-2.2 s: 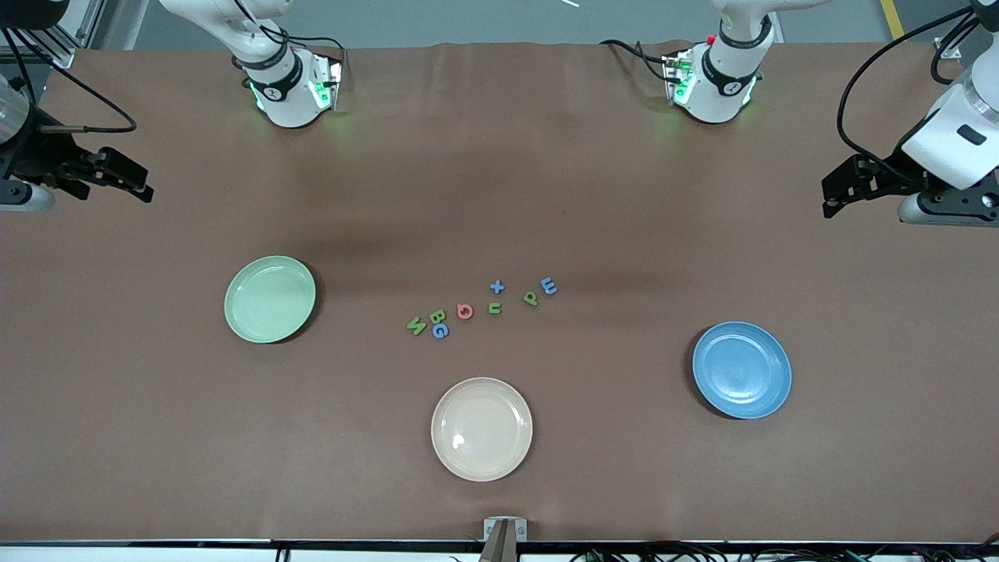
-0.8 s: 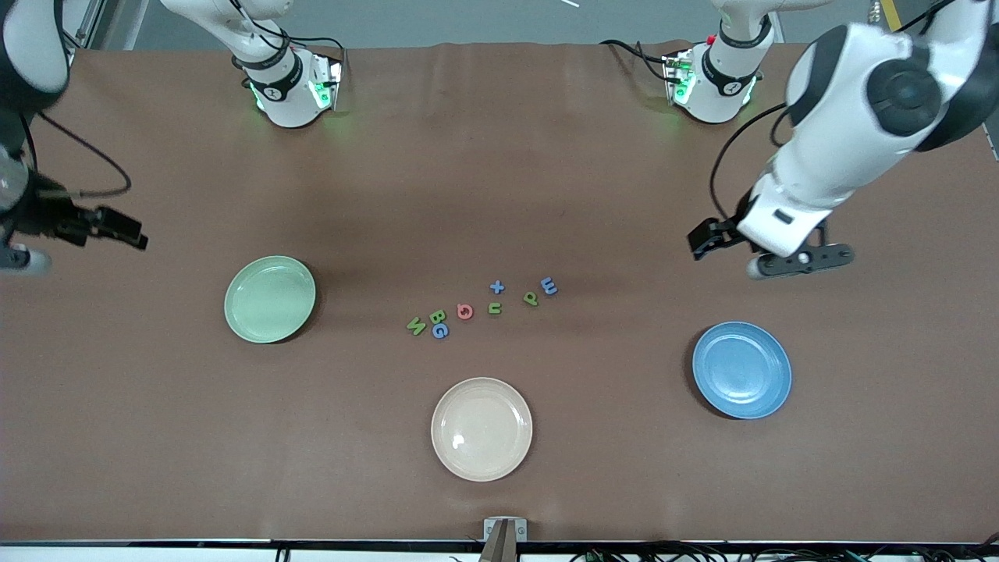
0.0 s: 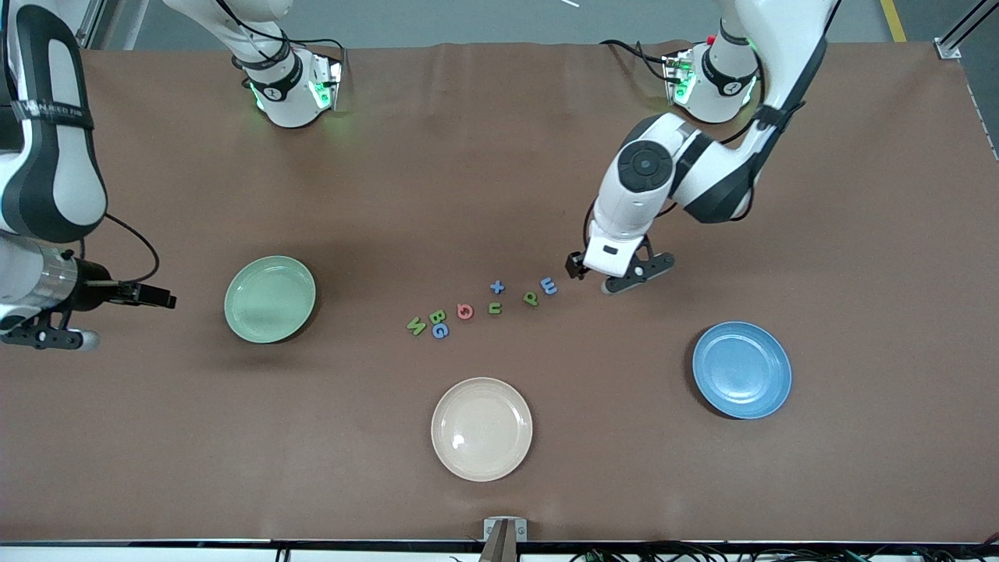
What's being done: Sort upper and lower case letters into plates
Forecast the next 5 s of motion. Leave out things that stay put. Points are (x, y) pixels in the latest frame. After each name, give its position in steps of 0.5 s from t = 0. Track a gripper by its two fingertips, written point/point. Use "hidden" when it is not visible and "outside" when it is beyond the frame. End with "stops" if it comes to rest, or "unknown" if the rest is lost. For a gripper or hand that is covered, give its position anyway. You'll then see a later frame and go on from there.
green letter N: (415, 325) (415, 325) (415, 325) (415, 325) (415, 325) (415, 325) (415, 325) (415, 325) hidden hidden (276, 290)
robot's left gripper: (580, 272)/(616, 256) (554, 278)/(580, 262) (537, 285)/(559, 271) (535, 288)/(555, 276) (539, 288)/(556, 278) (549, 299)/(558, 293) (629, 340)/(638, 333) (725, 357)/(735, 349) (762, 364)/(772, 358) (742, 372)/(769, 355) (686, 356)/(720, 333)
robot's right gripper: (128, 300)/(173, 303) (158, 310)/(199, 315) (191, 315)/(230, 322) (306, 316)/(338, 336) (353, 321)/(377, 348) (385, 316)/(410, 342) (397, 315)/(421, 337) (404, 319)/(422, 334) (406, 321)/(417, 330) (300, 324)/(313, 331) (268, 292)/(280, 297)

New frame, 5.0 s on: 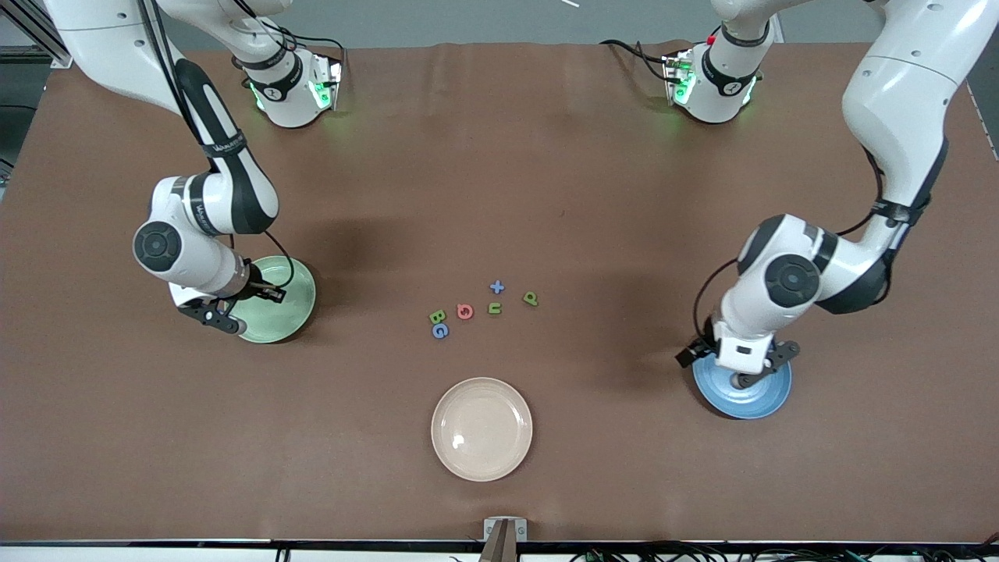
robot's left gripper: (685, 356)/(719, 333) (589, 323)/(619, 297) (544, 310)/(566, 285) (534, 306)/(551, 283) (527, 306)/(543, 284) (525, 304)/(538, 286) (529, 303)/(535, 294) (563, 339)/(569, 329) (630, 348)/(638, 338) (701, 358)/(710, 349) (733, 360)/(742, 352)
robot's right gripper: (268, 292)/(280, 297) (261, 285)/(281, 292) (272, 289)/(309, 305) (365, 291)/(400, 314) (399, 319)/(432, 340) (413, 320)/(446, 339) (425, 317)/(451, 332) (434, 324)/(447, 332) (408, 332)/(421, 340) (320, 326)/(335, 332) (271, 297)/(287, 301)

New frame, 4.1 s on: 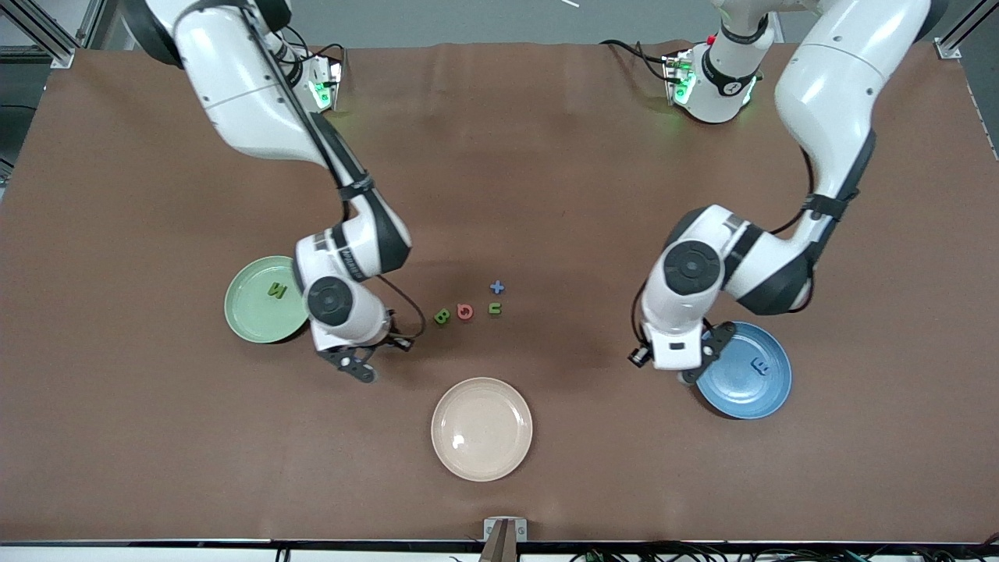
robot's left gripper: (647, 351)/(655, 342) (716, 358)/(725, 349) (727, 361)/(739, 351) (709, 368)/(740, 341) (634, 351)/(662, 322) (558, 318)/(585, 290) (515, 299)/(537, 277) (504, 288)/(521, 270) (491, 282)/(505, 267) (490, 290)/(502, 274) (490, 291)/(502, 275)
robot's right gripper: (386, 332)/(400, 340) (302, 318)/(317, 324) (273, 295)/(288, 300) (280, 294)/(295, 298) (279, 295)/(302, 302) (289, 294)/(327, 308) (394, 294)/(426, 320) (421, 308)/(449, 334) (431, 310)/(456, 331) (439, 304)/(462, 323) (447, 312)/(455, 318)

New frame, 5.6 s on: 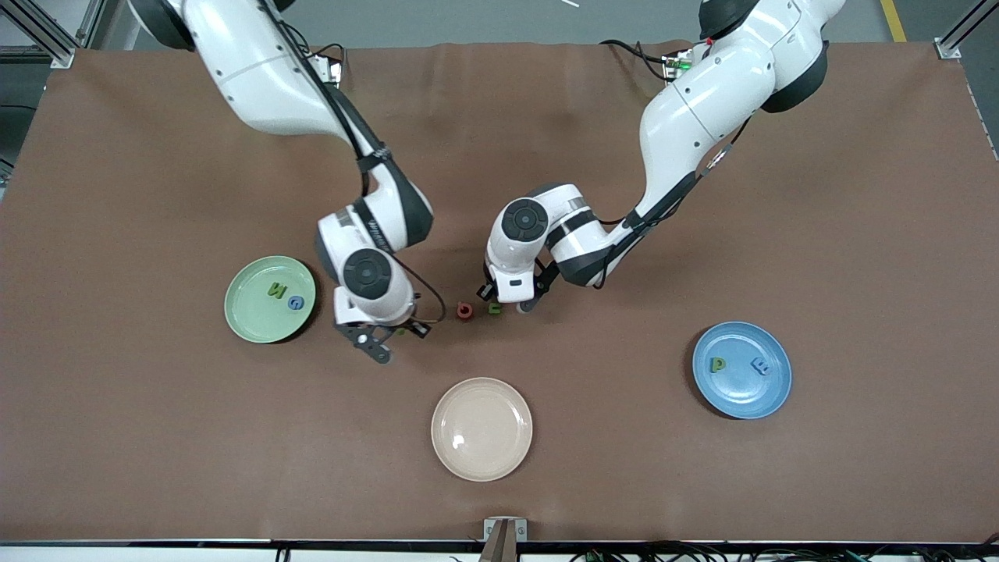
robot's left gripper: (491, 287)/(498, 278) (502, 302)/(508, 293) (525, 308)/(531, 299) (593, 341)/(601, 331) (658, 361)/(666, 351) (699, 369)/(708, 360) (722, 370)/(731, 362) (741, 376)/(751, 369) (735, 382)/(760, 365) (710, 384)/(741, 359) (665, 375)/(693, 345)
robot's right gripper: (403, 317)/(412, 324) (302, 304)/(312, 308) (245, 297)/(255, 300) (231, 295)/(241, 297) (244, 296)/(253, 298) (241, 292)/(270, 298) (295, 286)/(333, 299) (388, 284)/(419, 307) (435, 290)/(463, 317) (448, 292)/(473, 317) (459, 292)/(479, 313)

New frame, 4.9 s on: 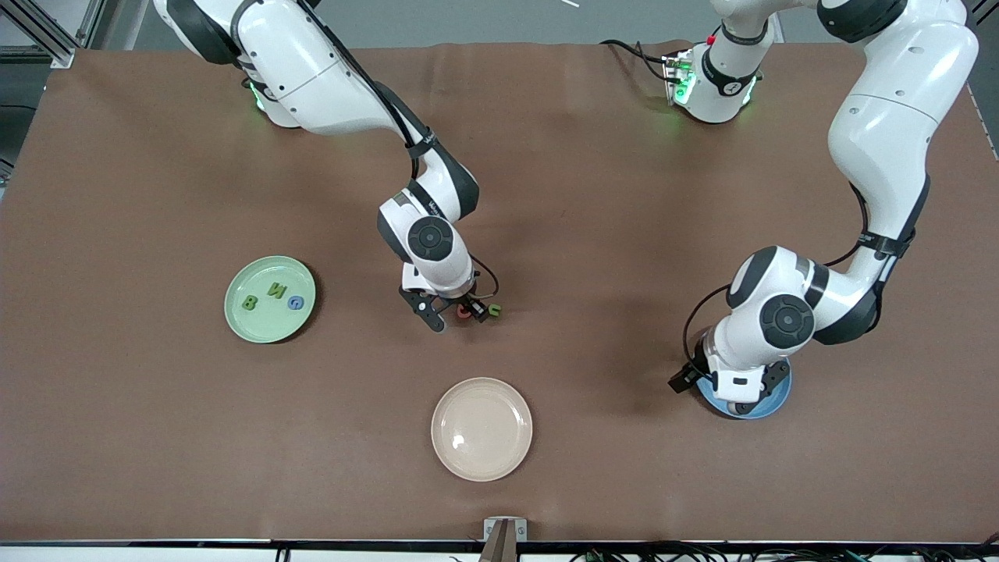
red letter Q: (464, 311) (464, 311) hidden hidden hidden hidden hidden hidden (268, 323) stops
robot's left gripper: (676, 377)/(706, 348) (629, 365)/(656, 333) (618, 361)/(644, 329) (599, 354)/(625, 322) (540, 333)/(564, 300) (497, 330)/(516, 299) (487, 329)/(502, 302) (488, 320)/(502, 295) (490, 318)/(501, 295) (491, 317)/(501, 297) (494, 311)/(499, 301)
robot's right gripper: (458, 291)/(479, 313) (456, 297)/(475, 315) (458, 303)/(471, 315) (446, 308)/(459, 320) (353, 323)/(369, 333) (264, 327)/(282, 333) (251, 322)/(268, 327) (249, 317)/(277, 325) (209, 308)/(253, 316) (158, 312)/(209, 313) (119, 296)/(175, 298)

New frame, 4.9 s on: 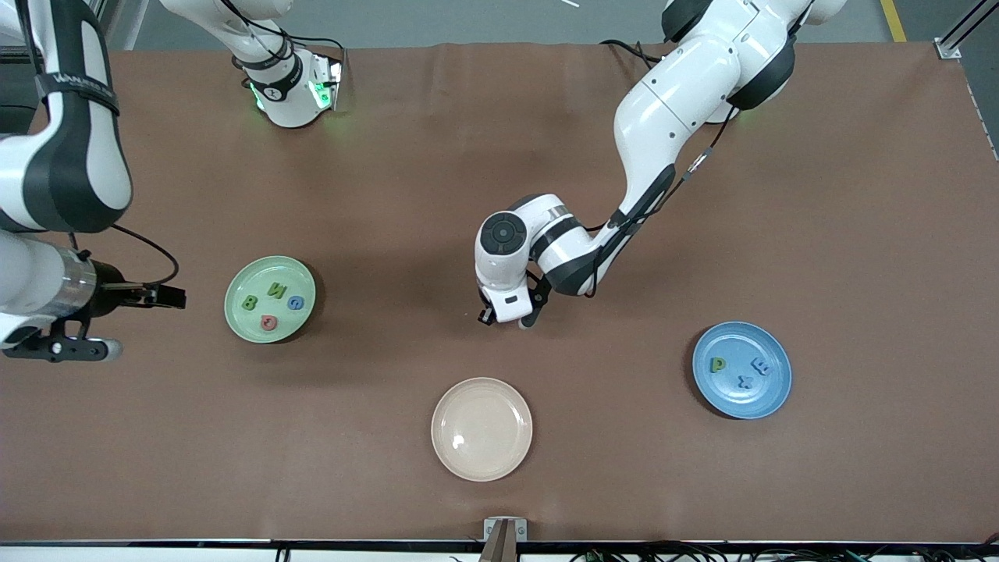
robot's left gripper: (494, 311)/(499, 300) (504, 328)/(509, 318) (572, 355)/(579, 344) (661, 360)/(669, 351) (726, 347)/(736, 340) (738, 348)/(748, 342) (732, 358)/(759, 341) (732, 370)/(770, 349) (778, 354)/(831, 341) (799, 303)/(861, 295) (824, 227)/(892, 222)
robot's right gripper: (128, 300)/(183, 302) (114, 297)/(172, 299) (109, 295)/(167, 297) (115, 292)/(173, 293) (100, 277)/(160, 279) (85, 271)/(143, 271) (78, 224)/(138, 222) (91, 206)/(152, 203) (82, 190)/(144, 187) stops

